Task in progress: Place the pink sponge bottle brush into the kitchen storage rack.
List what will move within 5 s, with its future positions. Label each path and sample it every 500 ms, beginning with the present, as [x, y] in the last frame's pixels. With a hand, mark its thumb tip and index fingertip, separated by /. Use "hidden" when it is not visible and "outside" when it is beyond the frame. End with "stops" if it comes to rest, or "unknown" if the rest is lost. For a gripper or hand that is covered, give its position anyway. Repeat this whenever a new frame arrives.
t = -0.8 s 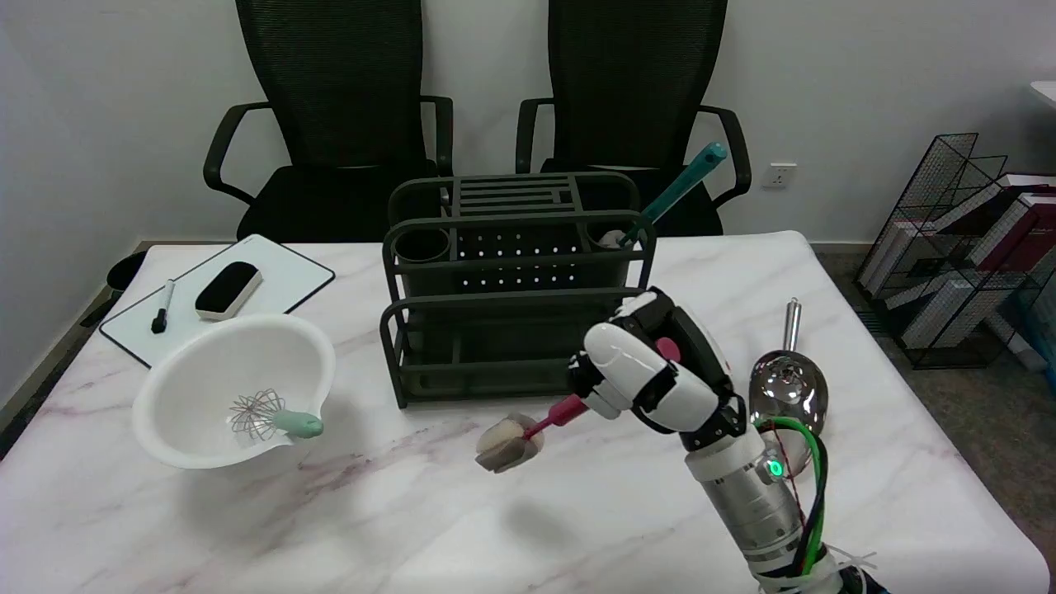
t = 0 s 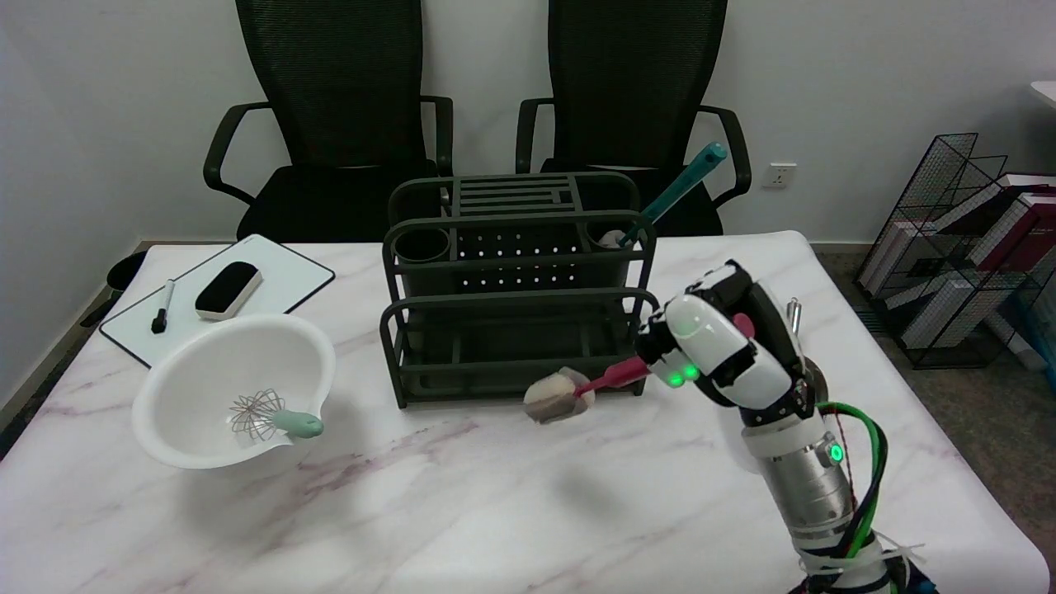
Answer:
pink sponge bottle brush: [627, 370] [612, 289] [551, 185] [522, 161] [492, 138] [466, 120] [452, 125] [437, 130] [429, 141] [428, 160] [428, 177]
five-fingered robot hand: [663, 370]/[645, 345] [637, 211]/[617, 248] [597, 23]/[591, 92] [552, 15]/[549, 62] [507, 7]/[508, 32] [464, 0]/[471, 10] [430, 0]/[452, 17] [396, 0]/[432, 24] [372, 6]/[419, 38] [360, 21]/[415, 63] [357, 40]/[408, 85]

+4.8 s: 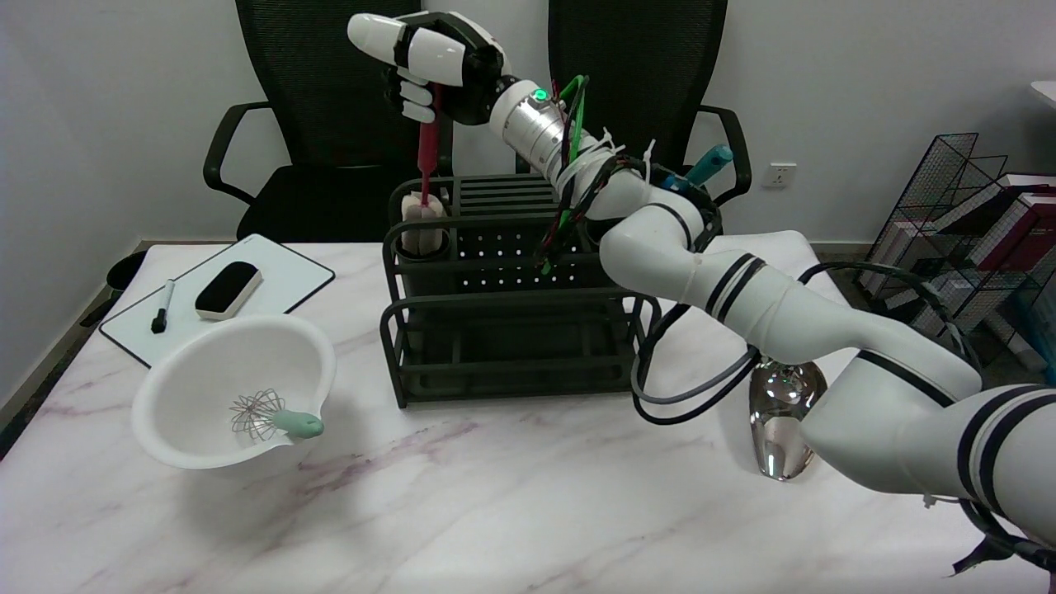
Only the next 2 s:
pink sponge bottle brush: [427, 172] [428, 185] [429, 198] [439, 219] [439, 218]
five-fingered robot hand: [353, 30]/[412, 78] [363, 56]/[402, 97] [373, 83]/[391, 115] [363, 104]/[360, 46] [388, 59]/[380, 2]

